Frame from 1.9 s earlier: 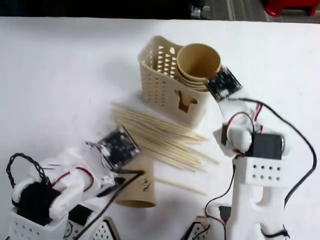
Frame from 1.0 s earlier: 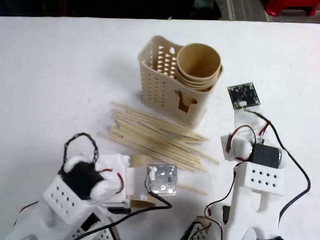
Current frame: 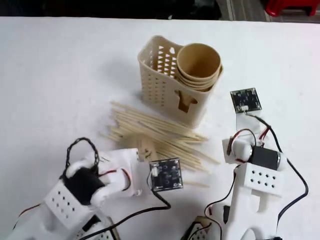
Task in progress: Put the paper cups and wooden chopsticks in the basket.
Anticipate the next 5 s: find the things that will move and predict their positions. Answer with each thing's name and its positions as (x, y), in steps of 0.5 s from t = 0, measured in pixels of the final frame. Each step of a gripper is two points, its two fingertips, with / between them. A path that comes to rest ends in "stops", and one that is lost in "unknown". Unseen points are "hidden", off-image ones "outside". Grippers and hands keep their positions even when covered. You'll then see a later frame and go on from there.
brown paper cup: (140, 160) (140, 139) (163, 100) (193, 59) (214, 71) (211, 64) (210, 61) (210, 61) (208, 62) (204, 63) (200, 64)
left gripper: (139, 152)/(143, 177) (131, 133)/(146, 151) (143, 84)/(161, 103) (173, 44)/(187, 63) (195, 54)/(208, 74) (190, 44)/(197, 58) (190, 35)/(200, 44) (196, 37)/(207, 46) (201, 46)/(209, 55) (202, 55)/(210, 63) (203, 63)/(210, 71)
right gripper: (235, 135)/(243, 134) (238, 137)/(246, 136) (242, 139)/(249, 139) stops

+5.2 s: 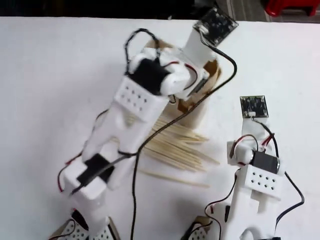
wooden chopstick: (158, 135) (158, 135) (158, 135) (158, 135) (158, 135) (158, 135) (158, 135) (158, 136) (157, 135) (151, 122) (142, 96)
wooden chopstick: (160, 142) (160, 142) (160, 142) (160, 142) (160, 142) (160, 142) (160, 142) (160, 141) (158, 138) (152, 125) (142, 98)
wooden chopstick: (156, 139) (156, 139) (156, 139) (156, 139) (156, 139) (156, 139) (156, 139) (156, 139) (155, 139) (151, 136) (146, 134)
wooden chopstick: (160, 133) (160, 133) (160, 133) (160, 133) (160, 133) (160, 133) (160, 133) (160, 134) (159, 135) (155, 132) (150, 128)
left gripper: (203, 66)/(210, 74) (174, 52)/(180, 57) (92, 64)/(96, 65) (63, 98)/(67, 98) (67, 123)/(72, 123) (72, 143)/(77, 143) (74, 143)/(79, 143) stops
right gripper: (242, 140)/(249, 140) (241, 140)/(248, 140) (234, 142)/(241, 140) (214, 142)/(222, 139) (177, 140)/(186, 134) (145, 139)/(155, 128) (131, 136)/(142, 124) (128, 131)/(136, 122) (130, 122)/(134, 118) (128, 105)/(132, 102) (128, 77)/(132, 74)

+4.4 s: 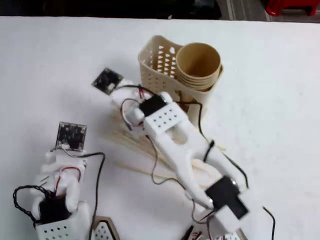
wooden chopstick: (153, 127) (144, 101) (145, 71) (160, 45) (160, 43) hidden (158, 59) stops
wooden chopstick: (154, 130) (144, 104) (139, 83) hidden (161, 47) (159, 68) (158, 73) stops
wooden chopstick: (153, 136) (147, 134) (139, 146) stops
wooden chopstick: (155, 133) (151, 129) (148, 139) stops
right gripper: (129, 111)/(132, 107) (128, 83)/(132, 80) (131, 48)/(135, 45) (146, 17)/(150, 15) (151, 21)/(156, 19) (148, 42)/(158, 37) (137, 84)/(148, 77) (130, 117)/(141, 107) (127, 128)/(137, 118) (126, 133)/(135, 124) (129, 130)/(134, 125)

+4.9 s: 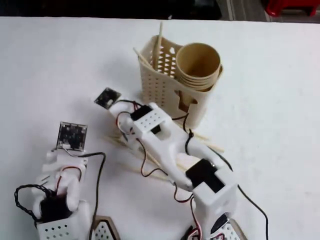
wooden chopstick: (158, 73) (158, 73) (158, 73) (158, 73) (158, 73) (158, 73) hidden hidden hidden hidden (162, 79)
wooden chopstick: (140, 145) (142, 144) (142, 143) (142, 141) (139, 123) (135, 104) (124, 72) (140, 44) (156, 41) (159, 51) (162, 61)
wooden chopstick: (146, 140) (146, 140) (146, 140) (146, 139) (147, 134) (151, 134) (146, 134) stops
right gripper: (129, 130)/(134, 125) (130, 129)/(134, 125) (131, 128)/(135, 125) (131, 126)/(135, 123) (132, 115)/(135, 112) (132, 102)/(136, 99) (125, 77)/(130, 74) (135, 35)/(139, 33) (143, 27)/(150, 25) (144, 48)/(153, 44) (144, 68)/(155, 64)

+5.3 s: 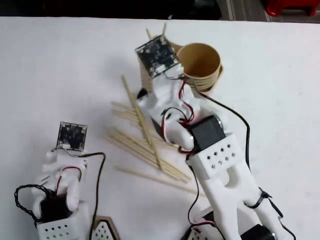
wooden chopstick: (146, 134) (146, 134) (146, 134) (147, 131) (147, 129) (145, 129) (144, 130) (143, 129) (140, 110) (136, 79) (149, 47)
right gripper: (143, 89)/(154, 83) (131, 107)/(141, 98) (130, 109)/(140, 101) (131, 108)/(138, 103) (131, 108)/(138, 103) (126, 112)/(135, 105) (125, 116)/(132, 109) (126, 117)/(131, 112) (128, 100)/(132, 97) (129, 73)/(134, 70) (140, 32)/(145, 29)

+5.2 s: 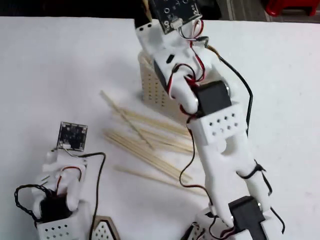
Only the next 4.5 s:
wooden chopstick: (158, 35) (161, 39) (161, 53) (161, 64) stops
pile of wooden chopsticks: (151, 143) (151, 143) (151, 143) (151, 143) (151, 143) (151, 143) (147, 147) stops
left gripper: (75, 143)/(81, 143) (75, 143)/(81, 143) (74, 143)/(79, 144) (71, 143)/(76, 144) (68, 143)/(73, 144) stops
right gripper: (146, 11)/(151, 10) (153, 20)/(158, 18) (142, 72)/(150, 66) (130, 118)/(141, 109) (119, 139)/(128, 127) (119, 134)/(128, 123) (121, 140)/(125, 133) (124, 138)/(130, 128) (125, 134)/(130, 126) (123, 132)/(127, 127)

